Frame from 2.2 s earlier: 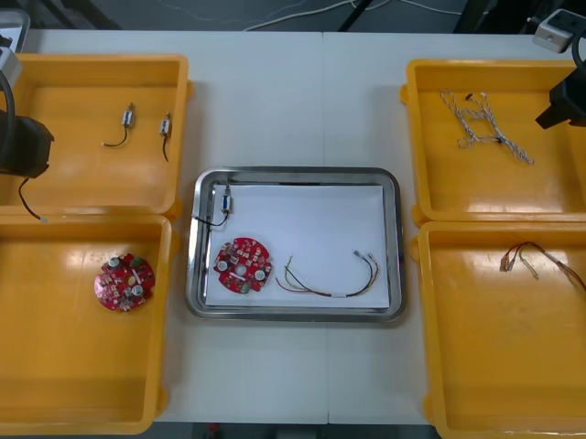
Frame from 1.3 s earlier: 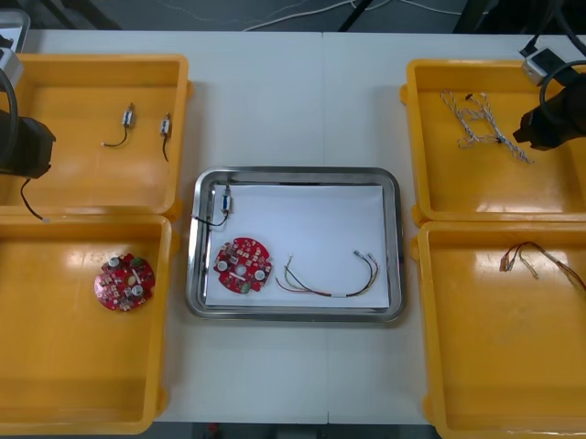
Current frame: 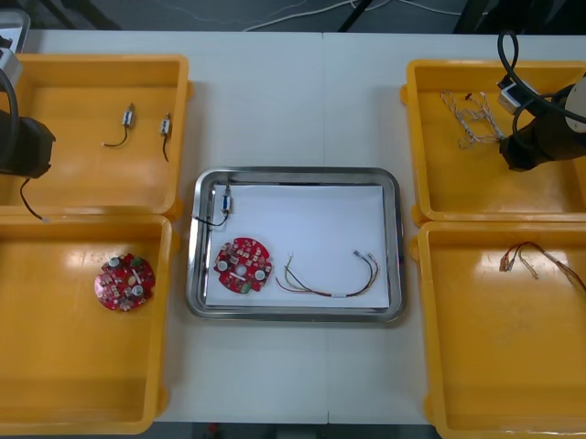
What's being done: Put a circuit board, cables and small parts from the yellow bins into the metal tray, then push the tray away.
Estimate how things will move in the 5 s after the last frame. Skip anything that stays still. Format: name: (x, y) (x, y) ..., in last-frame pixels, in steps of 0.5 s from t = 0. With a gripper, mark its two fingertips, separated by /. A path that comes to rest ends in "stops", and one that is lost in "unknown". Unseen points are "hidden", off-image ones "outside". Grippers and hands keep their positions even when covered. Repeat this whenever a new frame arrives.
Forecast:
white twisted cable: (495, 127) (506, 135) (523, 148) (528, 159) (520, 163) (521, 164) (521, 164) (521, 164) (521, 164) (523, 162) (531, 155)
white twisted cable: (467, 125) (467, 126) (472, 129) (477, 134) stops
robot's right gripper: (511, 151)/(512, 151) (513, 160)/(514, 160) (543, 165)/(544, 165) (551, 169)/(552, 168) (543, 176)/(561, 160) (536, 181)/(555, 165) (537, 175)/(558, 161) (520, 179)/(541, 166) (516, 181)/(530, 172) (522, 175)/(523, 174) (526, 166)/(527, 165)

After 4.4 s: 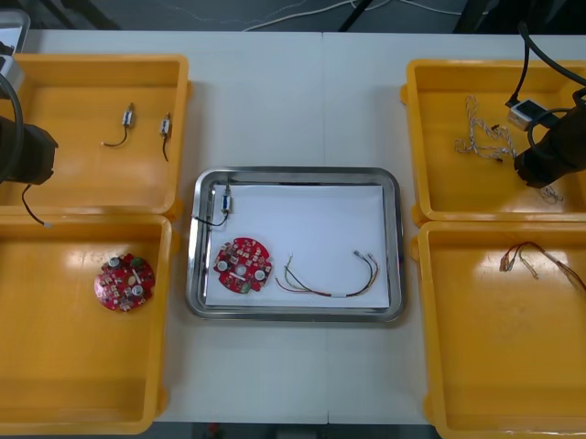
white twisted cable: (521, 164) (529, 156) (542, 145) (552, 121) (510, 106) (422, 131) (370, 177) (337, 219) (321, 224) stops
robot's right gripper: (522, 175)/(523, 175) (522, 168)/(523, 167) (546, 150)/(547, 149) (565, 125)/(566, 124) (534, 103)/(534, 102) (424, 133)/(424, 131) (368, 182)/(368, 181) (337, 213)/(337, 211) (328, 223)/(328, 222) (331, 237)/(331, 209) (356, 234)/(355, 205)

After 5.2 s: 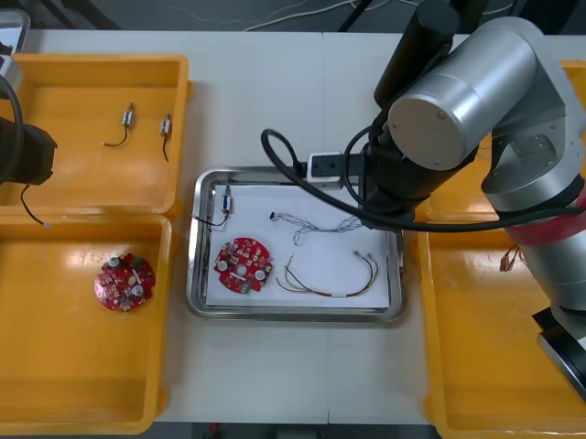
small solenoid with black wire: (35, 182) (58, 189) (117, 192) (176, 194) (201, 199) (211, 205) (228, 205) (238, 205) (242, 206) stops
robot's left gripper: (41, 164)/(29, 163) (65, 172)/(54, 171) (129, 182)/(118, 183) (184, 182)/(173, 181) (210, 194)/(199, 193) (219, 201)/(209, 200) (240, 196)/(231, 195) (252, 199)/(242, 199) (256, 199)/(247, 198) stops
robot's right gripper: (365, 224)/(365, 193) (387, 178)/(405, 153) (461, 180)/(488, 166) (524, 204)/(556, 198) (557, 232)/outside (566, 246)/outside (566, 247)/outside (565, 252)/outside (566, 262)/outside (558, 261)/outside (555, 259)/outside

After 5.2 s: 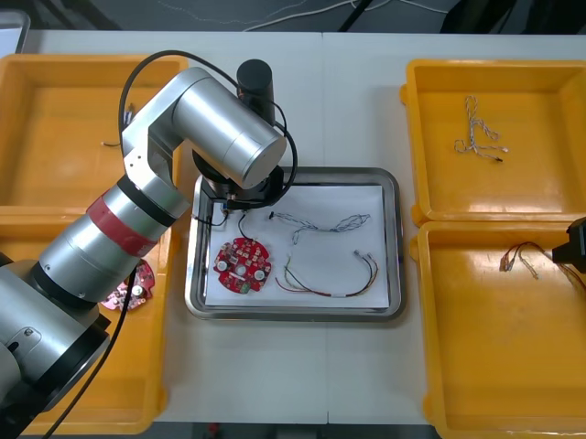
white twisted cable: (320, 225) (320, 225) (320, 225) (320, 225) (320, 225) (320, 225) (320, 225) (320, 225) (320, 225) (319, 221) (317, 199)
small solenoid with black wire: (245, 206) (245, 206) (245, 206) (245, 206) (245, 206) (245, 206) (245, 206) (245, 206) (245, 206) (245, 201) (243, 182)
metal tray: (295, 243) (295, 243) (295, 243) (295, 243) (295, 243) (295, 243) (295, 243) (295, 243) (295, 244) (293, 240) (293, 216)
round red circuit board: (243, 265) (243, 265) (243, 265) (243, 265) (243, 265) (243, 265) (243, 265) (243, 265) (243, 266) (240, 259) (241, 238)
multicoloured cable: (327, 278) (327, 278) (327, 278) (327, 278) (327, 278) hidden hidden (327, 278) (327, 279) (325, 275) (325, 251)
small solenoid with black wire: (222, 207) (222, 207) (222, 207) (222, 207) (222, 207) (222, 207) (222, 207) (222, 207) (222, 207) (221, 201) (220, 181)
robot's left gripper: (264, 197)/(238, 196) (261, 202)/(232, 200) (239, 184)/(208, 184) (150, 156)/(117, 156) (68, 169)/(33, 171) (31, 187)/outside (38, 197)/(4, 193) (37, 195)/(1, 190) stops
robot's right gripper: (555, 259)/outside (551, 258)/outside (500, 238)/(533, 236) (433, 243)/(462, 230) (371, 274)/(394, 250) (339, 308)/(352, 275) (306, 322)/(313, 289) (298, 338)/(301, 306) (298, 339)/(300, 307) (293, 319)/(294, 310) (296, 286)/(296, 277)

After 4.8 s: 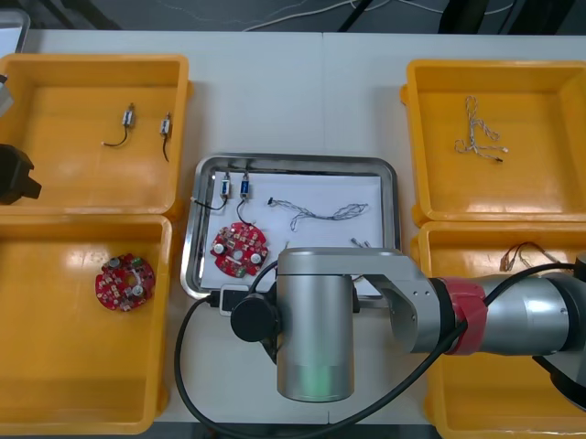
white twisted cable: (318, 212) (316, 184) (317, 149) (319, 123) (322, 104) (325, 89) (322, 86) hidden hidden hidden (321, 85)
small solenoid with black wire: (244, 192) (243, 171) (246, 142) (250, 121) (255, 96) (259, 75) (257, 73) hidden (256, 72) stops
metal tray: (291, 230) (295, 200) (300, 165) (303, 140) (304, 117) (304, 98) (301, 95) stops
round red circuit board: (239, 250) (243, 224) (249, 192) (258, 169) (259, 143) (258, 120) (255, 117) stops
multicoloured cable: (323, 265) (327, 234) (333, 197) (339, 167) (337, 146) (332, 130) stops
small solenoid with black wire: (220, 191) (220, 170) (223, 142) (226, 124) (233, 98) (238, 74) stops
robot's right gripper: (292, 303)/(293, 294) (299, 271)/(298, 264) (307, 230)/(306, 223) (320, 200)/(318, 194) (313, 180)/(313, 174) (307, 158)/(307, 152) (303, 159)/(303, 144) (310, 164)/(311, 137) (311, 156)/(316, 125) (347, 189)/(362, 161) (390, 208)/(417, 190)

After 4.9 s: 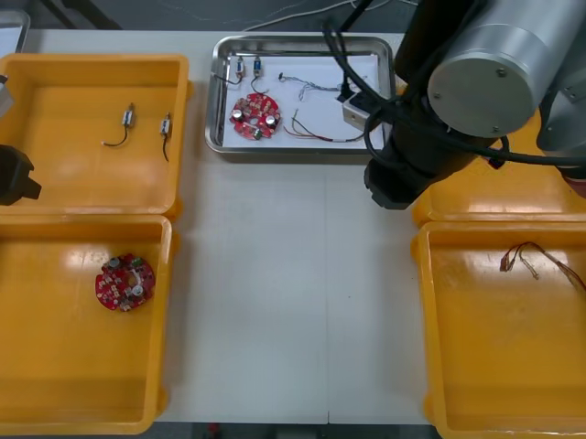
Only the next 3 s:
robot's right gripper: (379, 202)/(403, 182) (446, 231)/(479, 221) (514, 251)/(551, 250) (550, 267)/outside stops

